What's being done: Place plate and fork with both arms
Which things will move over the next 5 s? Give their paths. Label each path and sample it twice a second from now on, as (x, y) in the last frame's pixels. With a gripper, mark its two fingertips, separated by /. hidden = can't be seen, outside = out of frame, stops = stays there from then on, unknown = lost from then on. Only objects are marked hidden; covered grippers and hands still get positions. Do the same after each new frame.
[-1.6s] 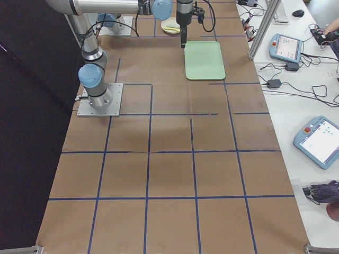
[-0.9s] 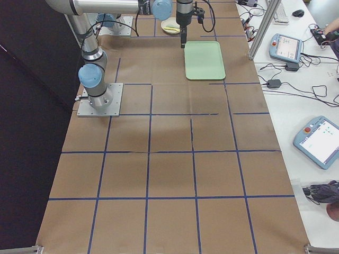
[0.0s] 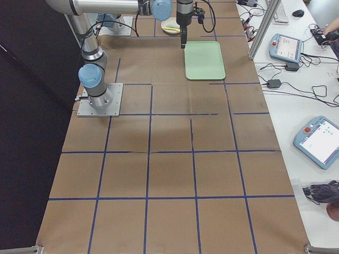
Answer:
cream round plate: (172, 26) (172, 26) (172, 26) (172, 26) (172, 26) (172, 26) (172, 26) (172, 26) (180, 27) (187, 32) (201, 43)
yellow fork: (173, 29) (173, 29) (173, 29) (173, 29) (173, 29) (173, 29) (171, 29) (171, 28) (179, 31) (185, 36) (199, 47)
pale green spoon: (173, 26) (173, 26) (173, 26) (173, 26) (173, 26) (173, 26) (172, 26) (172, 26) (180, 28) (187, 33) (201, 44)
robot's left gripper: outside outside (174, 2)/(172, 6) (176, 9)/(175, 12) (174, 15)/(173, 17) (172, 17)/(172, 19) (172, 18)/(172, 18) (174, 17)/(174, 17) (177, 21)/(177, 21) (186, 26)/(186, 27) (198, 38)/(198, 38)

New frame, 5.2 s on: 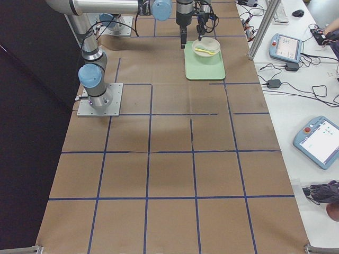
cream round plate: (206, 47) (206, 50) (206, 53) stops
yellow fork: (204, 51) (205, 54) (205, 57) stops
pale green spoon: (206, 48) (206, 51) (206, 53) stops
robot's left gripper: (199, 41)/(200, 41) (198, 46)/(198, 46) (198, 47)/(198, 47) (197, 45)/(200, 46) (193, 31)/(199, 34) (187, 15)/(191, 20) outside/(182, 2) outside outside outside outside
robot's right gripper: (182, 38)/(183, 48) (182, 38)/(183, 48) (182, 38)/(183, 48) (182, 38)/(183, 48) (182, 38)/(183, 48) (183, 37)/(183, 47) (190, 37)/(191, 47) (200, 37)/(200, 46) (203, 45)/(203, 53) (204, 53)/(203, 57) (204, 55)/(204, 59)

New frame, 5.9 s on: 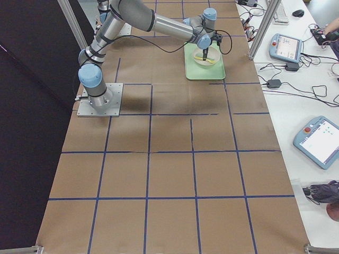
yellow fork: (205, 59) (205, 59) (205, 59) (205, 59) (206, 59) (206, 58) (209, 60) (211, 62) (212, 64) (210, 68) (209, 72)
robot's right gripper: (204, 56)/(204, 60) (205, 57)/(205, 61) (205, 58)/(204, 62) (205, 59)/(204, 62) (205, 61)/(204, 61) (205, 59)/(205, 60) (207, 55)/(207, 56) (210, 60)/(210, 61) (209, 69)/(209, 70) (207, 72)/(207, 73) (209, 68)/(210, 74)

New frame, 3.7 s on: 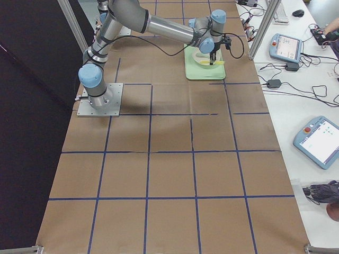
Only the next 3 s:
yellow fork: (212, 62) (211, 66) (209, 70) (208, 74) stops
robot's right gripper: (211, 65)/(211, 66) (207, 71)/(208, 72) (208, 72)/(208, 73) (210, 64)/(211, 73) (207, 55)/(209, 65) (194, 45)/(196, 55) (187, 41)/(188, 51)

